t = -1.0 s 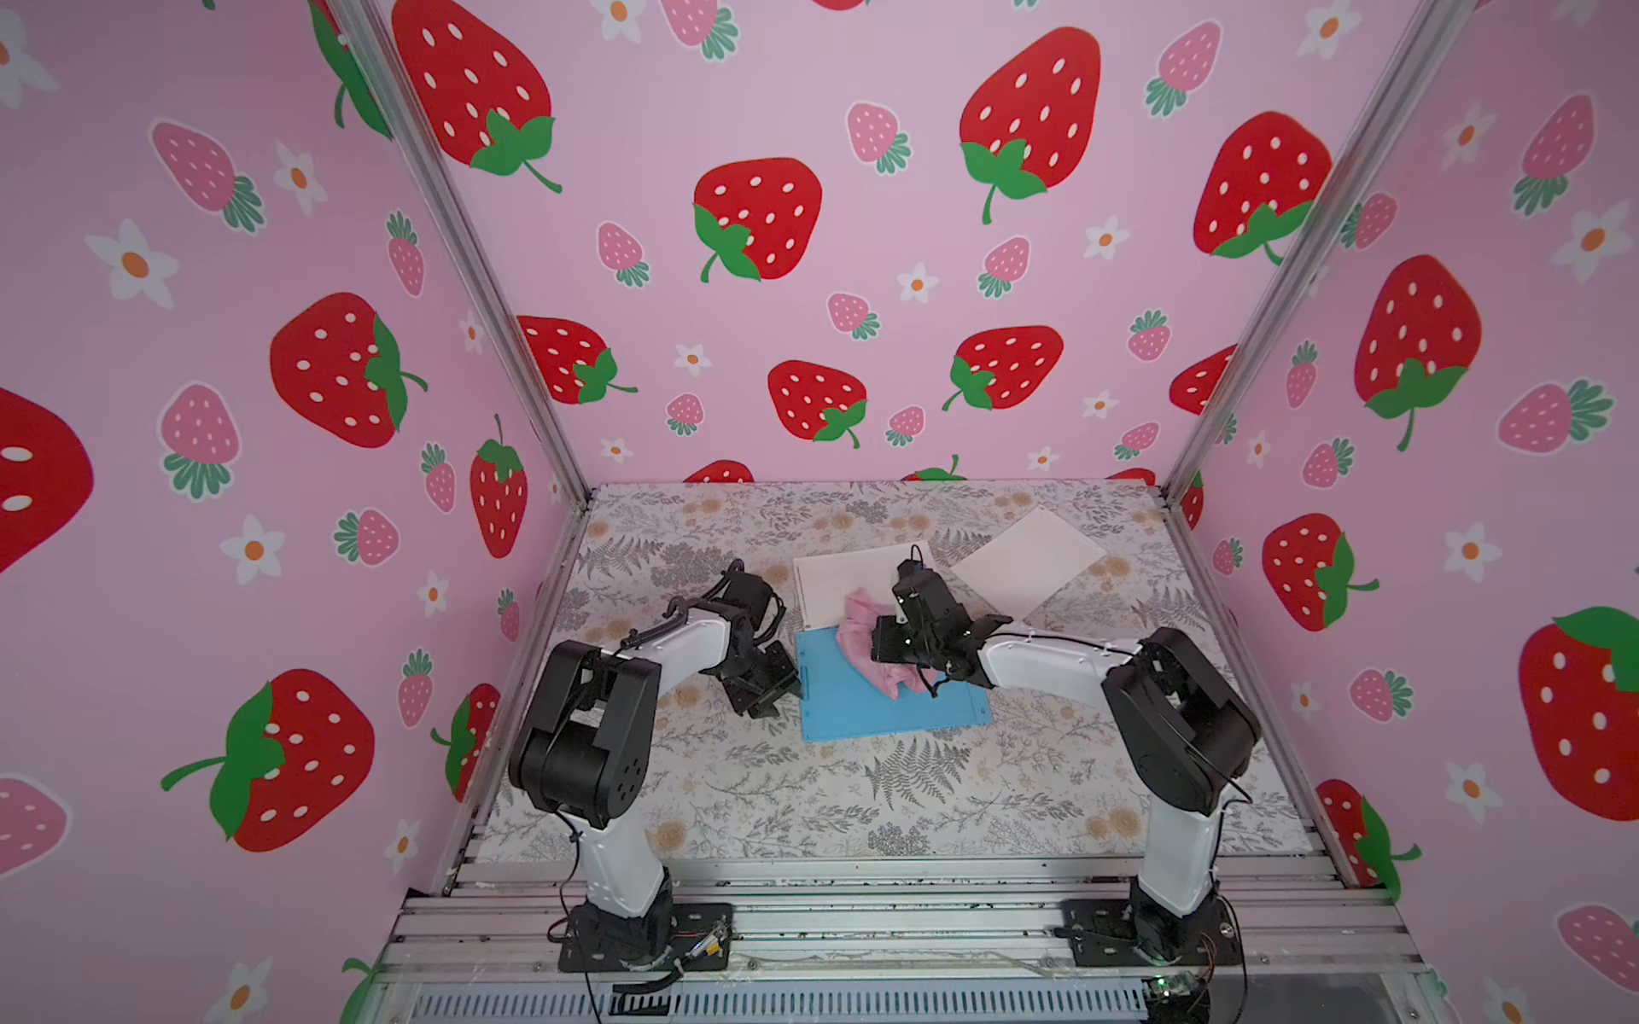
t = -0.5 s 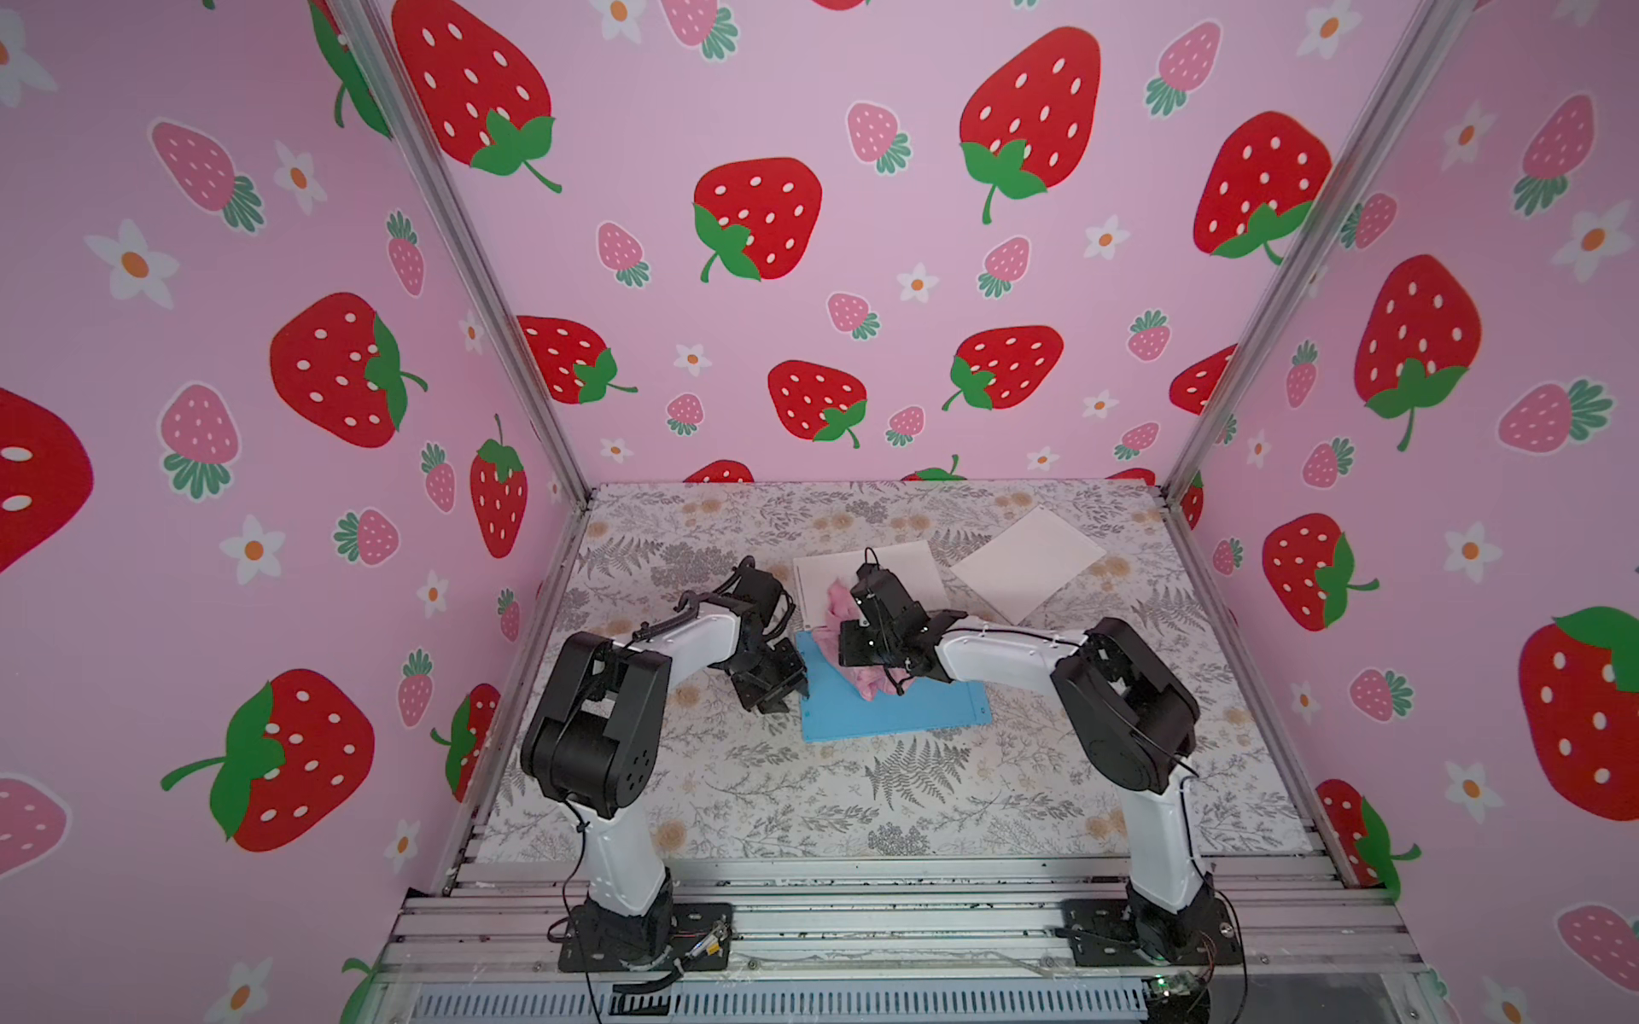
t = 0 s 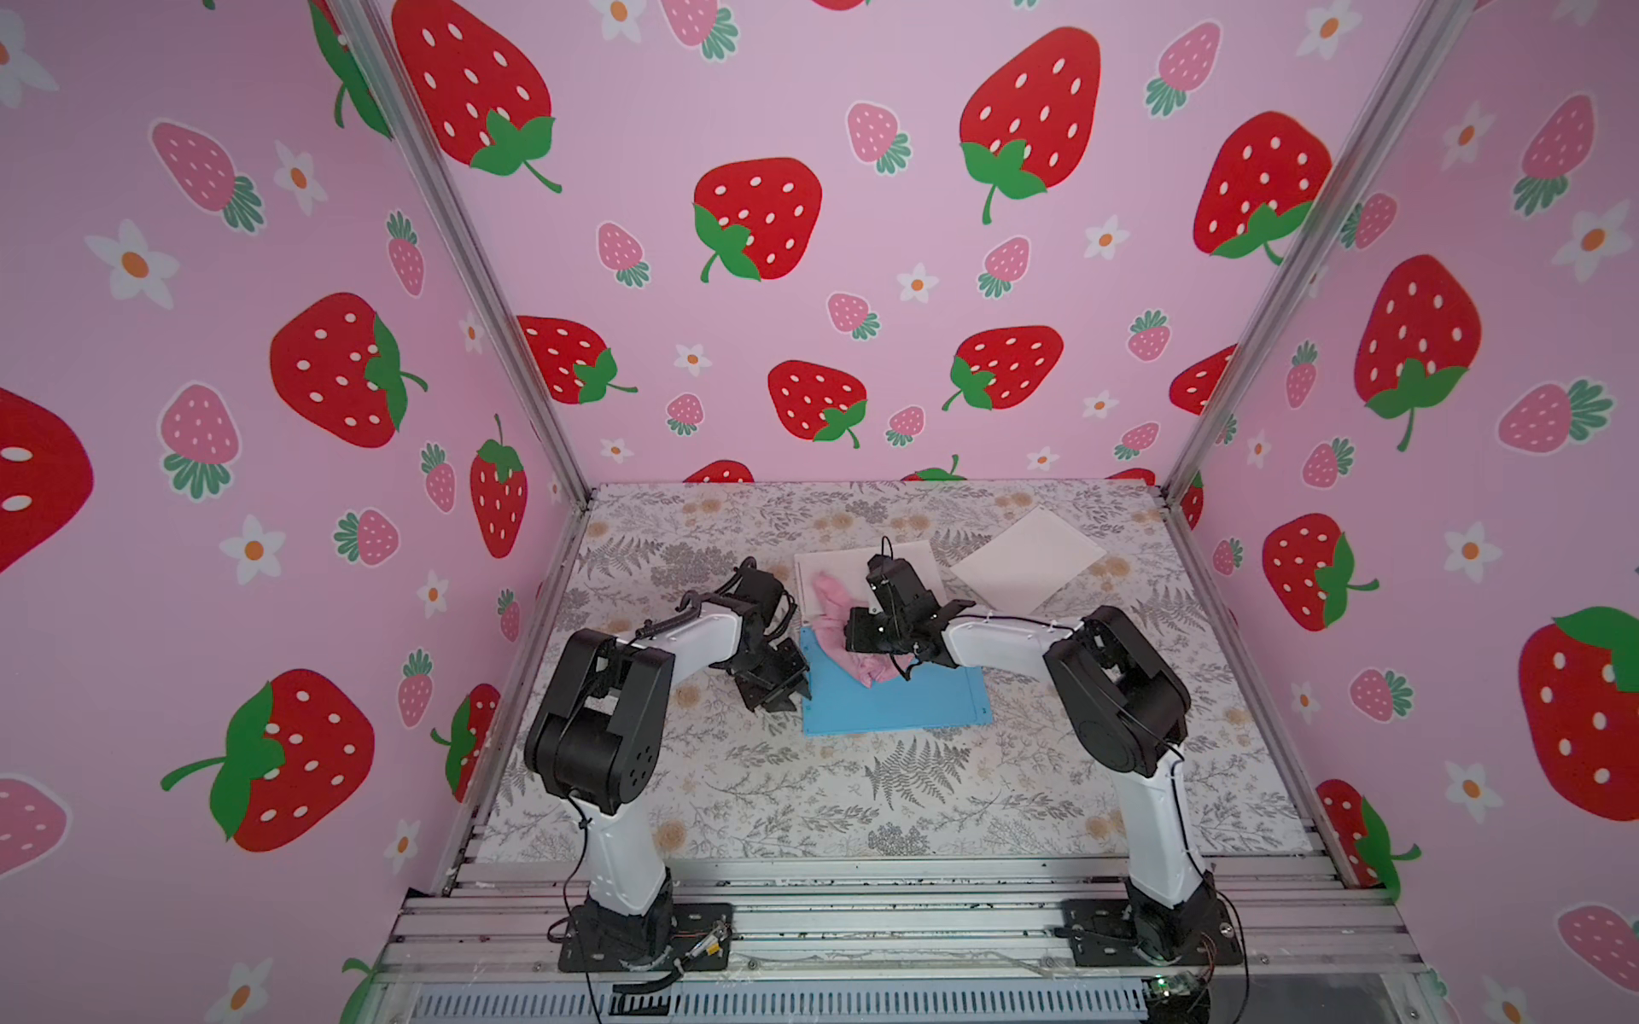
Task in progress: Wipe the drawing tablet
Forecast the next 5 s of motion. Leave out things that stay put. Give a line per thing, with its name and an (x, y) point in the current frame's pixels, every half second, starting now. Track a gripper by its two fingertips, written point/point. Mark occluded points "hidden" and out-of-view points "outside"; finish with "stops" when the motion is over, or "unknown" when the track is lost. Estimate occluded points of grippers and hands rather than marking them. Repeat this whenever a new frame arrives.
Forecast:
pink cloth: (853, 632) (850, 645) (858, 694) (893, 677) (888, 689) (874, 703) (856, 704) (971, 702) (1072, 686) (1086, 706) (1088, 712)
blue drawing tablet: (891, 676) (899, 673) (909, 673) (913, 673) (914, 673) (914, 673) (914, 673) (923, 672) stops
left gripper: (789, 712)/(809, 696) (789, 712)/(809, 691) (786, 681)/(817, 666) (804, 666)/(832, 655) (812, 660)/(836, 650) (812, 662)/(835, 652) (810, 663)/(833, 654) (809, 663)/(832, 654) (802, 673)/(828, 662) (764, 664)/(801, 643) (694, 667)/(746, 629)
right gripper: (848, 645)/(850, 630) (860, 655)/(863, 640) (845, 694)/(848, 678) (880, 686)/(882, 671) (886, 697)/(889, 682) (875, 710)/(877, 694) (855, 701)/(858, 686) (979, 692)/(986, 691) (1083, 678)/(1093, 685) (1090, 667)/(1131, 699) (1095, 628)/(1142, 665)

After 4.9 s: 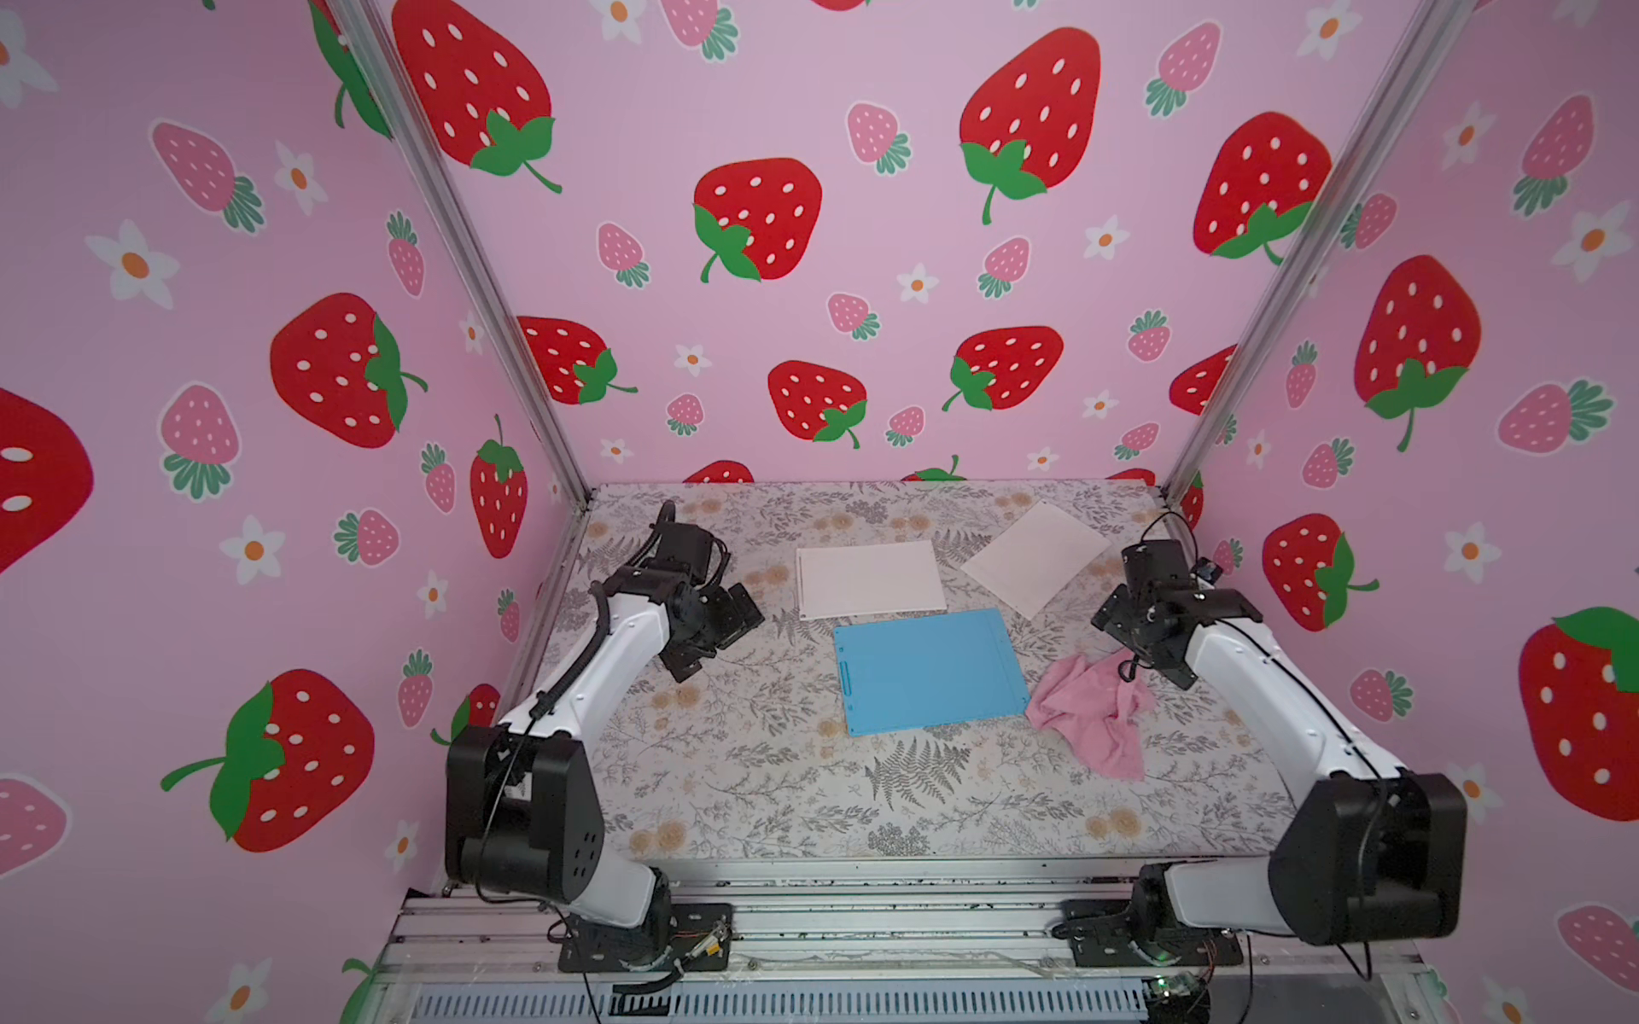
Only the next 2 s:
left gripper: (697, 668)/(753, 627) (675, 661)/(704, 642) (658, 635)/(697, 633) stops
right gripper: (1099, 627)/(1147, 668) (1070, 632)/(1108, 642) (1063, 627)/(1102, 635) (1071, 620)/(1110, 630) (1076, 617)/(1114, 627)

